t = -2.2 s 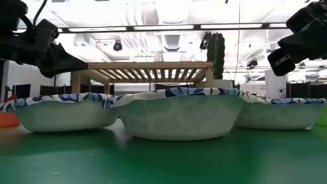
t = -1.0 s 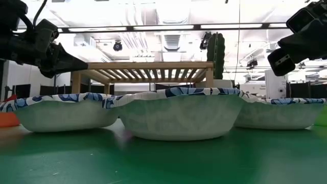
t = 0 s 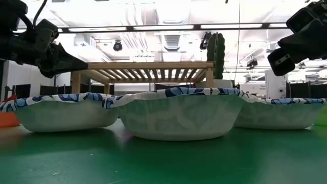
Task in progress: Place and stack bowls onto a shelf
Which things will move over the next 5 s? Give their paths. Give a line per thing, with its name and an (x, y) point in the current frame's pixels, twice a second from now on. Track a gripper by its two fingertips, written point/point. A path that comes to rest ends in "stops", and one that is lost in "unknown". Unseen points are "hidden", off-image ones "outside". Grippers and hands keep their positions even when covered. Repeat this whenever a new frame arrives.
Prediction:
blue-patterned paper bowl: (65, 112) (65, 112) (65, 112) (65, 112) (65, 112) (65, 112) (67, 112) (88, 75) (116, 30) (133, 22) (118, 54)
blue-patterned paper bowl: (180, 114) (180, 114) (180, 114) (180, 114) (180, 114) (180, 114) (180, 114) (201, 113) (222, 112) stops
robot's left gripper: (87, 68)/(87, 67) (90, 47)/(90, 45) (91, 19)/(91, 16) outside (42, 33)/(34, 28) (64, 83)/(44, 82) (62, 108)/(51, 111) (56, 96)/(56, 96) outside (131, 13)/(131, 13) (120, 54)/(120, 54)
robot's right gripper: (281, 46)/(281, 46) (276, 41)/(276, 41) (263, 12)/(263, 12) (261, 8)/(261, 8) (258, 11)/(258, 11) stops

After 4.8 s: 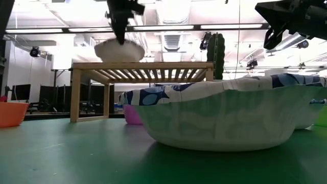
blue-patterned paper bowl: (120, 51) (114, 59) stops
pink plastic bowl: (146, 113) (146, 113) (146, 113) (146, 113) (146, 113) (146, 113) (144, 113) (149, 82) (181, 12) (167, 41) (164, 55)
robot's left gripper: (122, 45)/(122, 45) (119, 55)/(119, 56) (124, 44)/(125, 45) (146, 28)/(142, 23) (145, 91)/(143, 92) (142, 104)/(142, 107) (140, 122)/(139, 124) (150, 93)/(150, 93) (182, 14)/(182, 14) (173, 42)/(173, 42) (171, 55)/(171, 55)

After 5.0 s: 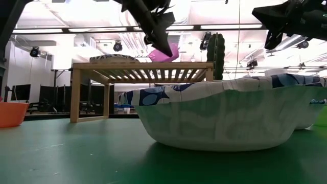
blue-patterned paper bowl: (222, 112) (222, 112) (222, 112) (222, 112) (222, 112) (222, 112) (222, 112) (223, 112) (224, 94) (192, 15) (142, 22)
pink plastic bowl: (164, 55) (162, 58) (160, 61) (159, 61) (159, 61) (159, 61) (159, 61) hidden hidden (159, 61) (159, 61)
robot's left gripper: (171, 55)/(171, 55) (170, 56)/(172, 56) (168, 34)/(168, 31) (148, 33)/(147, 29) (144, 41)/(140, 36) (156, 63)/(154, 55) (166, 94)/(167, 85) (168, 113)/(173, 108) (175, 113)/(175, 113) (164, 26)/(164, 26) (116, 16)/(116, 16)
robot's right gripper: (254, 15)/(254, 15) (254, 16)/(254, 16) (252, 17)/(252, 17) (236, 20)/(236, 20) (230, 26)/(230, 26) (231, 29)/(231, 29) (237, 13)/(237, 13) (242, 1)/(242, 1) (242, 3)/(242, 3) stops

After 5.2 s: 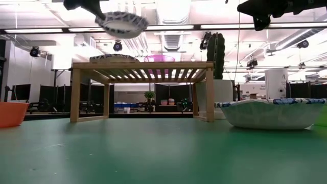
blue-patterned paper bowl: (122, 25) (118, 49) (117, 55) stops
robot's left gripper: (105, 21)/(105, 21) (102, 44)/(102, 44) (103, 50)/(105, 49) (98, 48)/(103, 46) (104, 24)/(108, 20) (109, 17)/(112, 13) (99, 40)/(102, 42) (115, 1)/outside (110, 14)/(104, 3) outside outside
robot's right gripper: (242, 4)/(242, 4) (242, 4)/(242, 4) (242, 4)/(242, 4) (242, 4)/(242, 4) (242, 4)/(242, 4) (242, 3)/(242, 3) (241, 6)/(241, 6) (222, 5)/(222, 5) (216, 16)/(216, 17) (235, 39)/(235, 39) (229, 43)/(230, 43)

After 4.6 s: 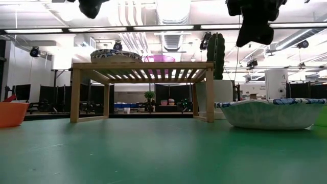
yellow plastic bowl: hidden hidden hidden hidden hidden (236, 42) (184, 19) (167, 44) (161, 53) (159, 59) (159, 59)
robot's left gripper: outside outside outside outside outside outside outside outside outside (101, 13)/(98, 2) (81, 44)/(80, 34)
robot's right gripper: (237, 41)/(237, 41) (229, 49)/(229, 50) (232, 86)/(237, 88) (237, 105)/(241, 104) (249, 92)/(249, 92) (232, 22)/(232, 22) (185, 3)/(185, 3) (171, 30)/(171, 30) (166, 37)/(168, 37) (177, 14)/(178, 15) (194, 18)/(194, 20)

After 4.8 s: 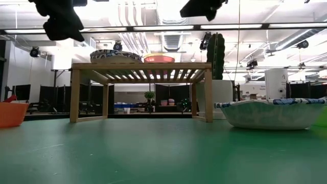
orange plastic bowl: (4, 114) (4, 114) (4, 114) (4, 114) (4, 114) (8, 106) (30, 65) (115, 9) (156, 19) (157, 45) (159, 51)
robot's left gripper: (83, 40)/(83, 30) (80, 50)/(79, 41) (63, 65)/(61, 58) (4, 75)/(5, 68) outside outside (8, 65)/(8, 65) outside (155, 13)/(155, 13) (157, 43)/(157, 43) (158, 42)/(159, 43)
robot's right gripper: (188, 10)/(188, 11) (202, 31)/(202, 33) (207, 42)/(207, 43) (213, 21)/(212, 23) (219, 14)/(218, 16) (220, 14)/(219, 16) (223, 17)/(221, 19) (227, 8)/(225, 10) (225, 3)/(223, 6) stops

